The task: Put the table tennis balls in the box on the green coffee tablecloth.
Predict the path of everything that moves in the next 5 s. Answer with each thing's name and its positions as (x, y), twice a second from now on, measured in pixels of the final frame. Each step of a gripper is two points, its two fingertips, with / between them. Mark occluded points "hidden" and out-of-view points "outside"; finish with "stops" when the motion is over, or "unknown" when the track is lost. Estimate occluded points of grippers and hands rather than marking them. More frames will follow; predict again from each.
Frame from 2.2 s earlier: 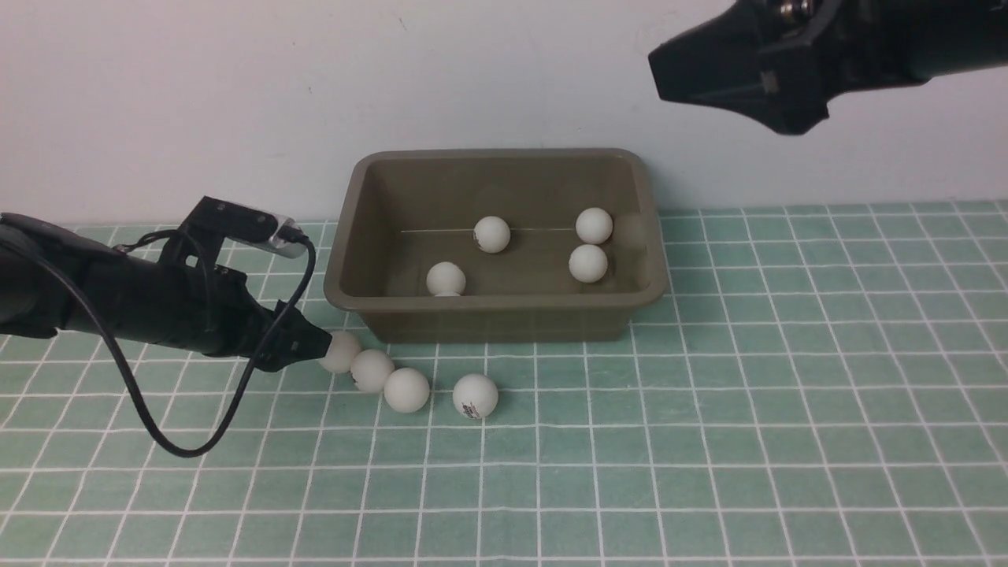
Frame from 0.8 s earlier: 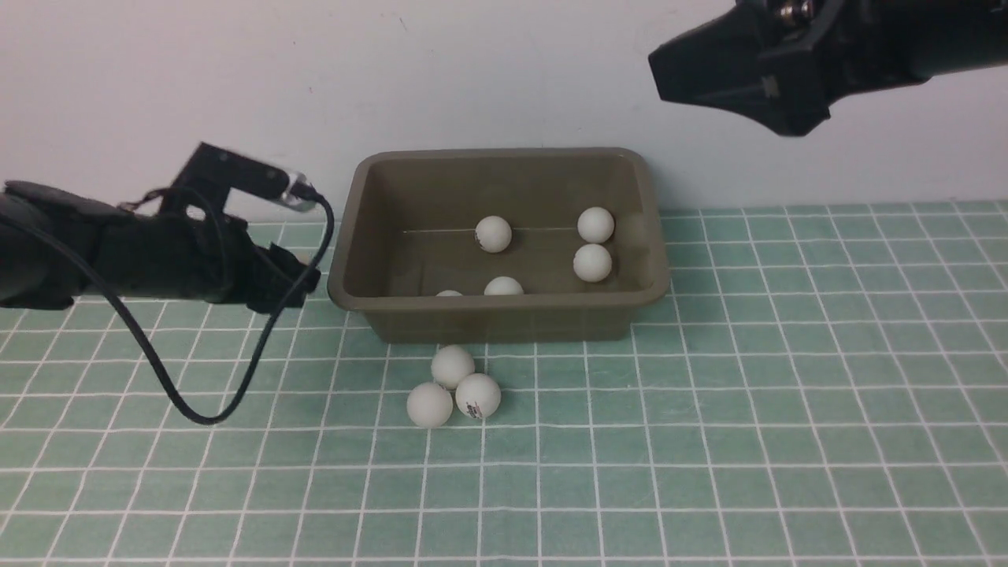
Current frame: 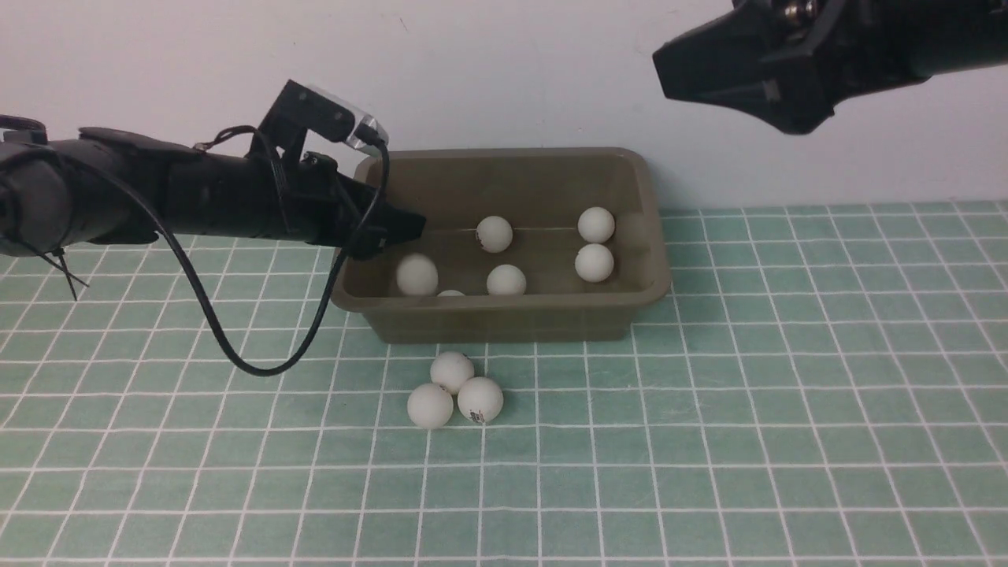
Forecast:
white table tennis ball: (416, 276) (411, 240) (408, 228) stops
white table tennis ball: hidden hidden hidden hidden hidden hidden (324, 235) (377, 233) (436, 298) hidden (476, 309)
robot's left gripper: (387, 201)/(421, 222) (275, 180)/(305, 204) (253, 214)/(269, 240) (291, 242)/(301, 267) (351, 257)/(358, 286) (370, 252)/(382, 281) (307, 227)/(318, 248) (390, 220)/(395, 244) (359, 131)/(383, 159) (284, 73)/(312, 78) (355, 419)/(380, 432)
robot's right gripper: (669, 67)/(733, 20) (670, 73)/(733, 26) (672, 80)/(734, 31) (675, 82)/(736, 31) (677, 96)/(737, 43) (678, 104)/(737, 51) (678, 100)/(738, 47) (679, 96)/(737, 43) (681, 99)/(737, 40) stops

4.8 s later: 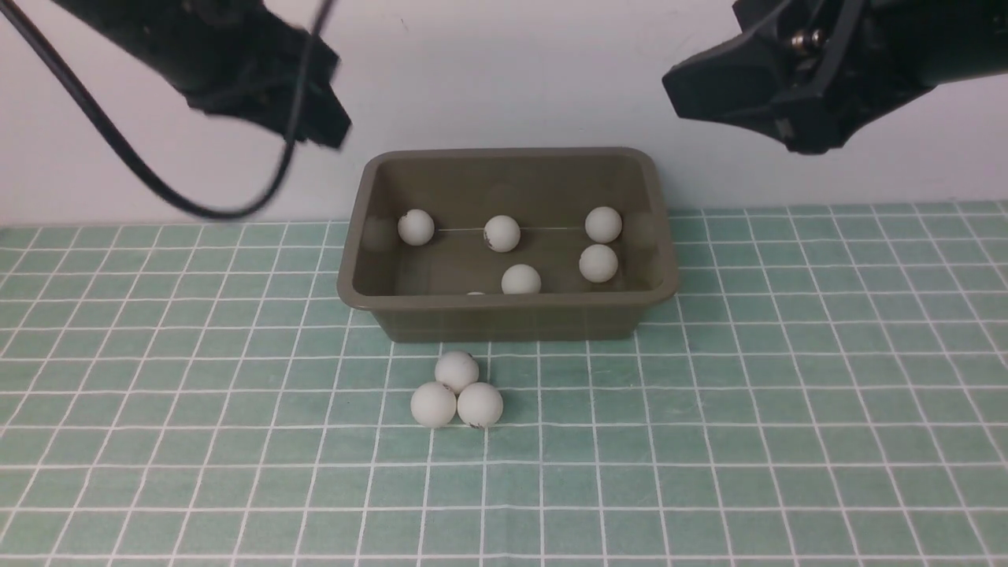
white table tennis ball: (433, 405) (433, 405) hidden hidden hidden hidden hidden (421, 334) (441, 249) hidden (457, 306)
robot's left gripper: (333, 226)/(359, 234) (389, 444)/(423, 468) (415, 397)/(456, 421) (423, 413)/(463, 434) (420, 383)/(459, 406) (403, 390)/(440, 415) (412, 387)/(440, 406) (403, 324)/(433, 346) (436, 222)/(472, 256) (429, 230)/(471, 264) (412, 269)/(459, 302)
robot's right gripper: (679, 87)/(736, 27) (676, 107)/(731, 49) (676, 107)/(731, 49) (667, 108)/(723, 53) (667, 120)/(721, 65) (664, 121)/(718, 67) (663, 121)/(717, 66) (663, 107)/(717, 54) stops

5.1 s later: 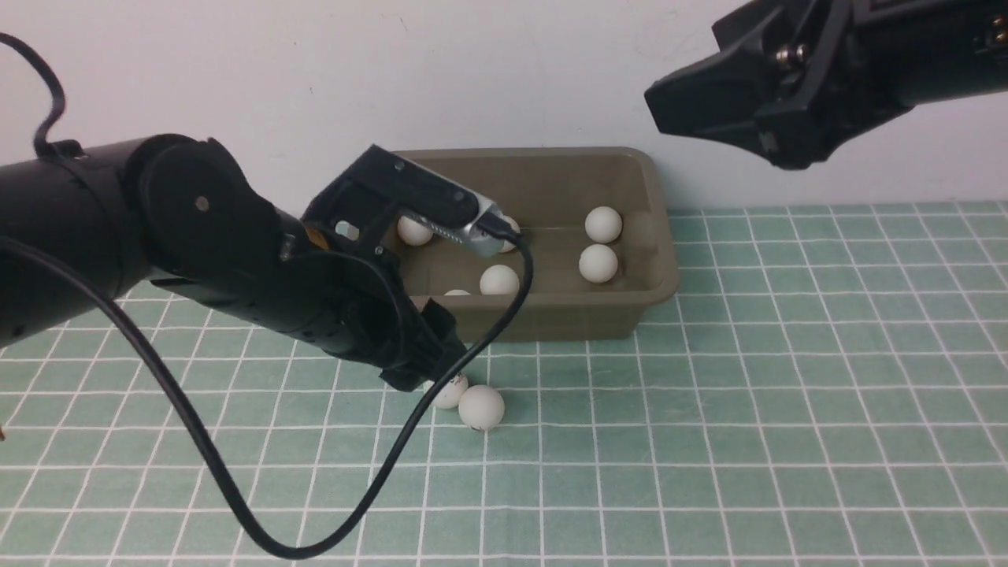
robot's left gripper: (410, 316)/(457, 348) (423, 381)/(465, 408) (426, 375)/(468, 400) (428, 363)/(470, 388) (432, 390)/(477, 413) (471, 385)/(515, 411) (471, 387)/(513, 413) (470, 394)/(512, 420) (470, 396)/(511, 422) (472, 396)/(510, 420) (473, 408)/(506, 429)
robot's right gripper: (660, 102)/(714, 48) (660, 102)/(714, 48) (660, 101)/(714, 47) (660, 100)/(714, 46) (660, 93)/(714, 38) (659, 80)/(715, 24) (658, 79)/(714, 24) (658, 77)/(714, 22) (658, 70)/(715, 15) (658, 66)/(715, 11) (658, 58)/(715, 3)

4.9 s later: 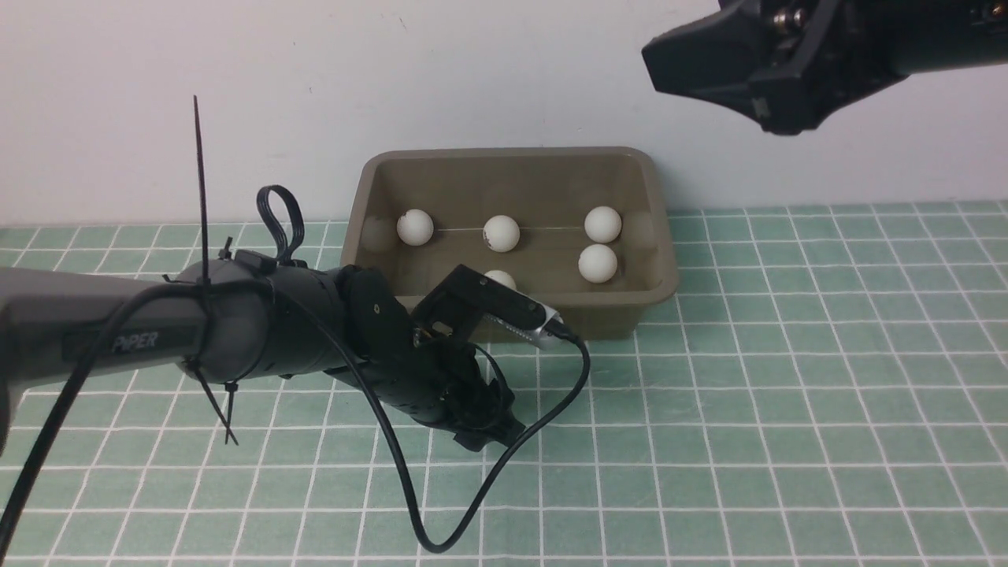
white table tennis ball: hidden hidden (439, 367) (436, 369) (432, 371) (430, 372) (423, 373) (420, 373) (419, 373) hidden hidden
white table tennis ball: hidden hidden (491, 260) (503, 265) (514, 271) (529, 269) stops
robot's left gripper: (472, 404)/(508, 428) (475, 405)/(505, 424) (477, 255)/(510, 279) (484, 209)/(516, 229) (488, 211)/(528, 234) (372, 275)/(404, 292) (393, 416)/(424, 428) (393, 359)/(431, 372) (383, 373)/(429, 383) (384, 380)/(430, 389) (392, 364)/(436, 377)
robot's right gripper: (658, 59)/(715, 4) (658, 45)/outside (661, 27)/outside (656, 53)/(709, 4) (654, 58)/(706, 9) (651, 59)/(703, 11) (650, 61)/(702, 9) (650, 58)/(702, 7) (645, 42)/outside (645, 38)/outside (645, 33)/outside

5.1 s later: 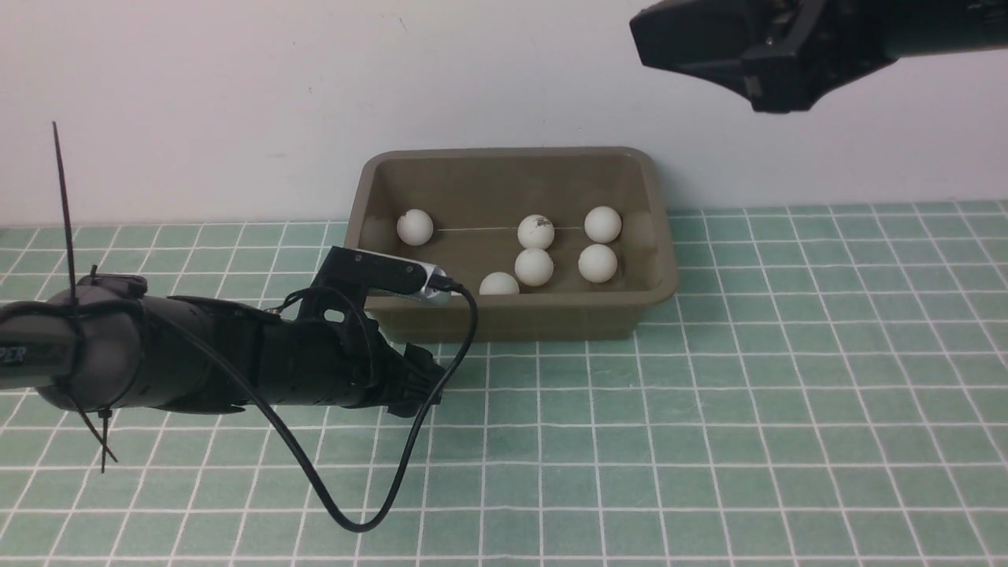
white table tennis ball: hidden hidden hidden (497, 269) (458, 216) (487, 229) (507, 232) stops
robot's left gripper: (394, 364)/(438, 378) (406, 364)/(447, 377) (446, 355)/(473, 365) (473, 237)/(500, 253) (449, 201)/(478, 220) (355, 84)/(410, 108) outside outside outside/(389, 15) (395, 215)/(441, 234) (453, 107)/(502, 131)
robot's right gripper: (645, 32)/outside (646, 29)/outside (646, 27)/outside (645, 25)/outside (641, 34)/outside (650, 23)/outside outside outside outside outside outside

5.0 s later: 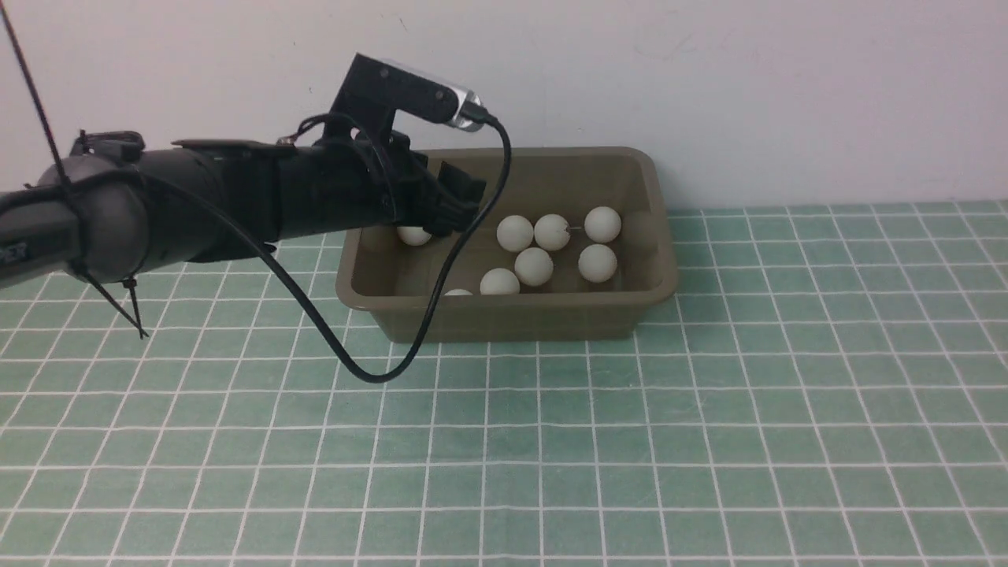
robot's left gripper: (453, 107)/(502, 131) (505, 98)/(547, 135) outside/(495, 42) outside outside/(54, 195) (8, 519)/(96, 535) outside outside stops
robot's right gripper: outside outside outside outside outside outside outside outside outside (924, 215)/(1002, 167) (965, 460)/outside

